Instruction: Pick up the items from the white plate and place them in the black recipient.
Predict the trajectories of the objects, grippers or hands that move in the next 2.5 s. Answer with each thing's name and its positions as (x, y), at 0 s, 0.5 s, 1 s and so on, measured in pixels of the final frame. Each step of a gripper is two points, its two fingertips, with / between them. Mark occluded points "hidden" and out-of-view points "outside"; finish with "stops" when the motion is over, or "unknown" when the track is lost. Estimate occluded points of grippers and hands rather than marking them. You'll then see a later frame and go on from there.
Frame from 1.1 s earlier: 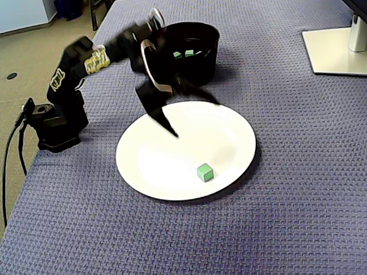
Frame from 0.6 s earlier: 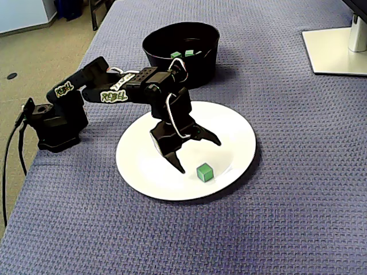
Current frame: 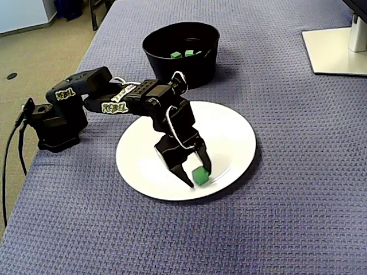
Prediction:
green cube: (201, 176) (180, 117) hidden hidden hidden hidden
gripper: (193, 189)/(203, 184) (184, 170)/(186, 169) outside (187, 43)/(188, 42) (173, 15)/outside (123, 58)/(128, 47)

